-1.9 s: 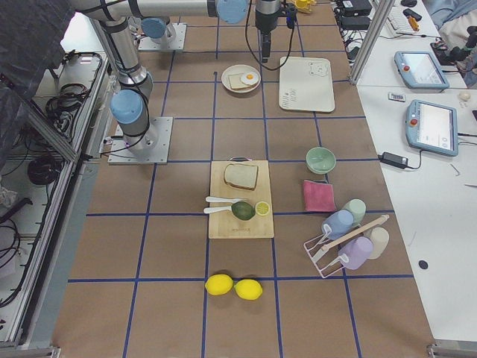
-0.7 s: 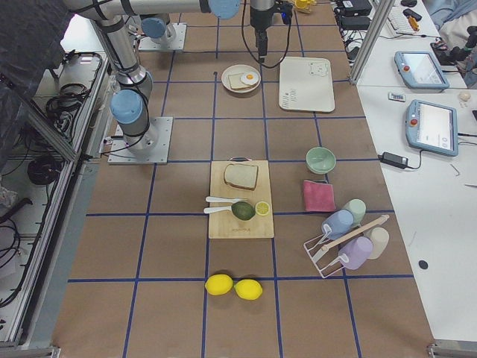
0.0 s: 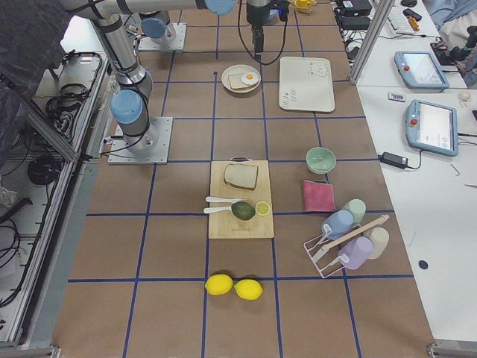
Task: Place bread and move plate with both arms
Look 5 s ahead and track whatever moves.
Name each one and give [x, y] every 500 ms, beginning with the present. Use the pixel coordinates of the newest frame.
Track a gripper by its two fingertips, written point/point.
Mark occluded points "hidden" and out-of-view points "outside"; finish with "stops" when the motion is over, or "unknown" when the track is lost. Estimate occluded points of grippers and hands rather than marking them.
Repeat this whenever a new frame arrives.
robot's right gripper: [256, 44]/[258, 59] [255, 47]/[257, 62] [254, 61]/[255, 76] [253, 111]/[254, 125] [247, 147]/[248, 158] [243, 160]/[242, 167] [241, 163]/[240, 169] [239, 164]/[238, 170] [237, 167]/[237, 168] [239, 167]/[238, 168] [250, 153]/[250, 154]

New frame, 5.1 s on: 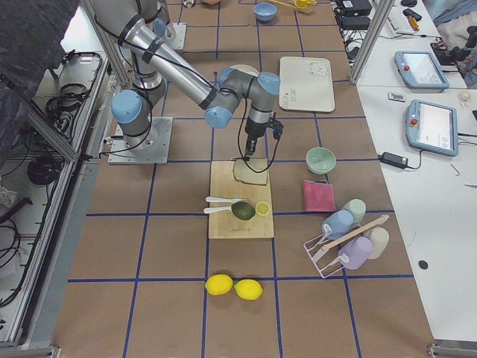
plain white bread slice: [250, 171] [262, 109] [262, 78] [253, 72] [247, 72] [243, 76] stops
robot's left gripper: outside outside outside outside outside outside outside outside [248, 3]/[250, 13] [248, 32]/[248, 40] [242, 50]/[243, 56]
robot's right gripper: [253, 142]/[253, 142] [262, 91]/[262, 91] [256, 65]/[256, 65] [247, 63]/[247, 63] [241, 65]/[241, 65] [243, 60]/[243, 64] [254, 52]/[256, 63] [268, 44]/[271, 58] [272, 39]/[276, 54] [273, 35]/[277, 50] [274, 34]/[278, 49]

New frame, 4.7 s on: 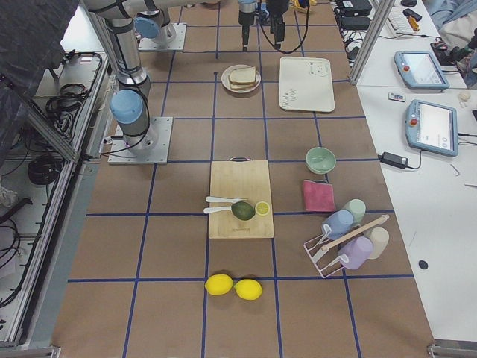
plain white bread slice: [243, 76] [243, 76] [243, 76] [245, 75] [256, 68] [268, 61] [282, 65] [296, 71] [302, 75] stops
round cream plate: [241, 78] [241, 78] [241, 78] [242, 77] [254, 70] [265, 63] [279, 67] [294, 73] [301, 77] stops
bread slice with fried egg: [241, 81] [241, 81] [241, 81] [242, 80] [254, 73] [265, 66] [279, 70] [294, 76] [301, 80] stops
robot's left gripper: [245, 41]/[245, 49] [241, 54]/[241, 60] [241, 61]/[241, 66] [241, 66]/[241, 68] [249, 62]/[249, 62] [260, 50]/[260, 50] [281, 48]/[281, 48] [296, 58]/[296, 58] [298, 66]/[298, 66] [297, 50]/[299, 56] [294, 18]/[296, 25]

